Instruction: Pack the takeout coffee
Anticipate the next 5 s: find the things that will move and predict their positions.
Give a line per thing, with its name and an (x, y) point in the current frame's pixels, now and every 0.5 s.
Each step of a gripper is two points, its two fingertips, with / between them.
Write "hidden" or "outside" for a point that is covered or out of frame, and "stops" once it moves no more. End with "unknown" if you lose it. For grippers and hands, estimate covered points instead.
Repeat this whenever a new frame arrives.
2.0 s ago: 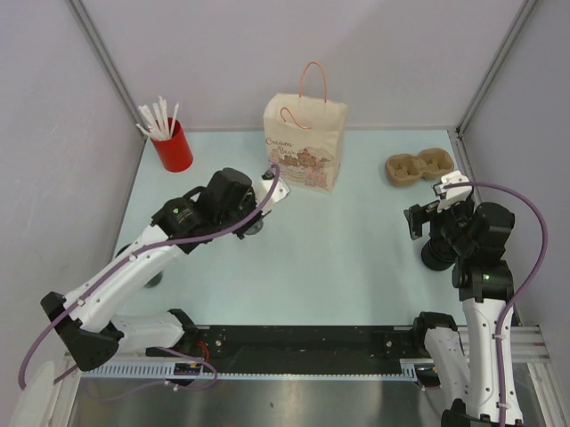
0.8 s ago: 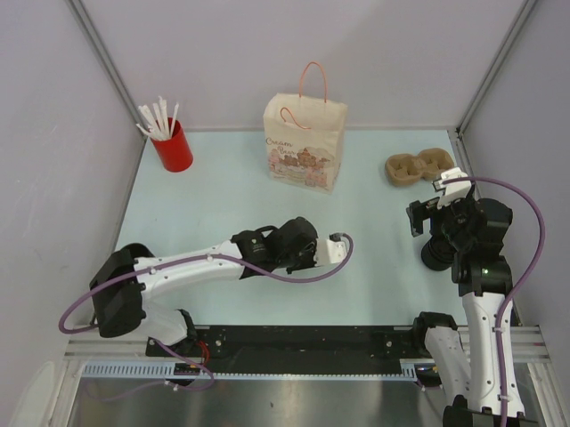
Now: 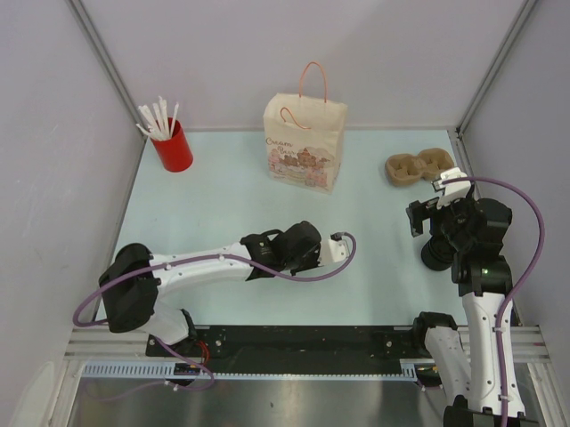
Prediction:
black cup lid: (440, 251) (440, 251) (440, 251) (440, 251) (440, 251) (440, 251) (443, 249) (444, 246) (431, 235) (377, 217) (330, 209)
robot's left gripper: (308, 256)/(308, 256) (305, 251)/(308, 263) (287, 209)/(300, 242) (249, 200)/(269, 226) (244, 207)/(265, 232) (246, 210)/(267, 235) (245, 211)/(266, 235) (244, 210)/(265, 235) (245, 211)/(266, 236) (249, 201)/(266, 230) (280, 200)/(286, 235)
robot's right gripper: (408, 208)/(442, 194) (408, 208)/(442, 194) (412, 208)/(447, 195) (430, 239)/(461, 224) (428, 245)/(455, 233) (426, 247)/(446, 239) (430, 245)/(437, 243) (434, 239)/(436, 238) (425, 235)/(427, 234) (369, 229)/(370, 227) (332, 226)/(332, 224)

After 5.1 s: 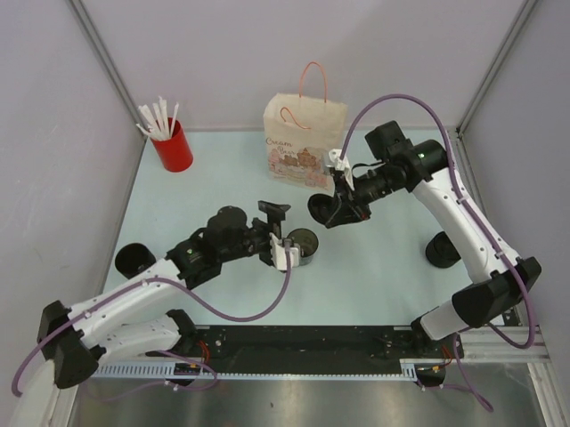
black cup lid: (323, 208) (316, 223) (314, 226) (312, 230) (315, 235) (318, 232) (315, 215) (314, 202) stops
robot's left gripper: (290, 208)/(291, 242) (297, 208)/(299, 242) (305, 211)/(305, 244) (310, 225)/(309, 241) (310, 233)/(309, 241) (306, 228)/(307, 235) (309, 217)/(310, 223) (307, 211)/(309, 214) stops
robot's right gripper: (325, 225)/(325, 223) (320, 238)/(320, 236) (319, 242)/(318, 240) (320, 244)/(319, 242) (322, 246)/(319, 238) (347, 232)/(351, 209) (341, 228)/(345, 203) (323, 243)/(322, 218) (315, 237)/(314, 217) (315, 226)/(315, 216) (314, 217)/(314, 217)

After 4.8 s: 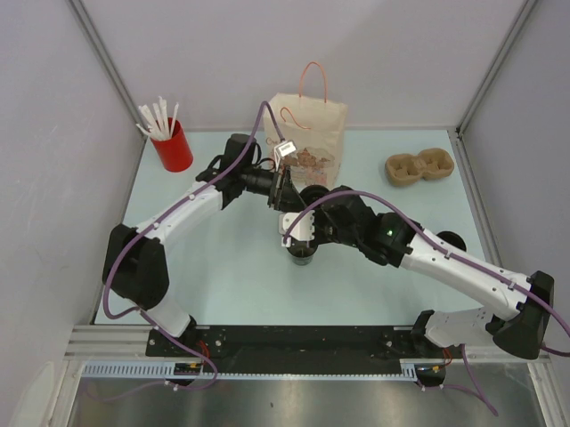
black cup lid: (314, 198) (316, 206) (317, 213) (315, 220) (303, 231) (302, 241) stops
robot's left gripper: (310, 211)/(311, 213) (308, 208)/(309, 212) (283, 183)/(287, 195) (247, 189)/(260, 213) (235, 199)/(252, 225) (223, 195)/(242, 221) (222, 200)/(241, 225) (223, 201)/(241, 226) stops
robot's right gripper: (315, 220)/(315, 215) (312, 218)/(312, 218) (317, 237)/(317, 237) (313, 229)/(313, 229) (303, 245)/(303, 245) (303, 251)/(303, 251) (301, 251)/(301, 251) (301, 250)/(301, 250) (300, 251)/(300, 251) (300, 255)/(300, 248) (302, 253)/(302, 228)

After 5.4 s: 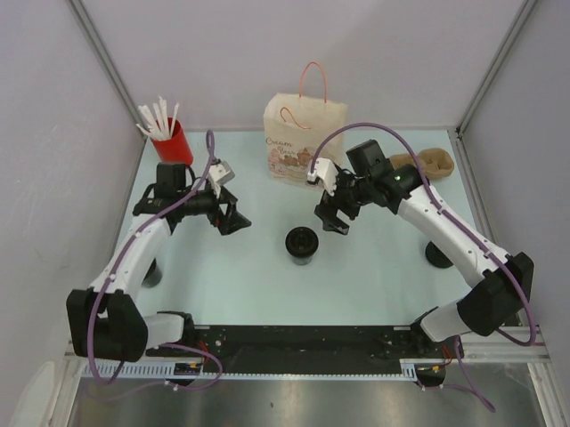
robot's left gripper: (238, 202)/(251, 223) (278, 207)/(285, 227) (295, 218)/(301, 236) (297, 223)/(303, 241) (301, 231)/(304, 240) stops
robot's right gripper: (324, 228)/(333, 199) (338, 234)/(350, 207) (339, 238)/(350, 211) (339, 238)/(349, 212) (339, 239)/(349, 213) (328, 236)/(338, 215) (323, 225)/(330, 217) (313, 228)/(317, 224) (312, 229)/(315, 226) stops

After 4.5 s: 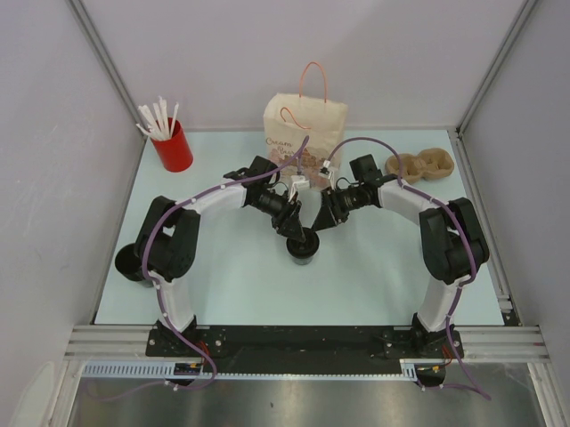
robot's right gripper: (312, 229)/(314, 227) (309, 229)/(313, 227) (309, 229)/(313, 224) (321, 223)/(326, 216) (320, 244)/(324, 240) (316, 246)/(320, 243) (315, 248)/(321, 244) (314, 249)/(320, 246) (314, 250)/(320, 247) (314, 243)/(321, 236) (315, 232)/(320, 226)

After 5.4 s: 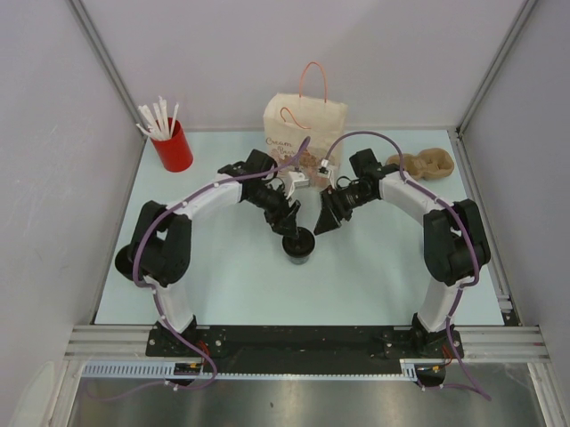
dark translucent cup: (298, 246) (298, 246) (298, 246) (298, 246) (297, 244) (296, 241) (330, 227) (365, 214) (384, 209) stops
black cup lid: (298, 241) (298, 241) (298, 241) (298, 241) (297, 240) (296, 238) (331, 223) (366, 207) (385, 202) stops
robot's left gripper: (292, 223)/(298, 237) (289, 208)/(296, 227) (263, 230)/(272, 249) (238, 217)/(250, 234) (236, 224)/(248, 241) stops
robot's right gripper: (314, 233)/(320, 226) (317, 231)/(327, 215) (306, 244)/(310, 220) (300, 253)/(300, 233) (296, 256)/(296, 244) (295, 248)/(295, 248) (310, 235)/(310, 235) (366, 201)/(366, 201) (380, 203)/(380, 203) (380, 204)/(382, 203) (374, 206)/(383, 202)

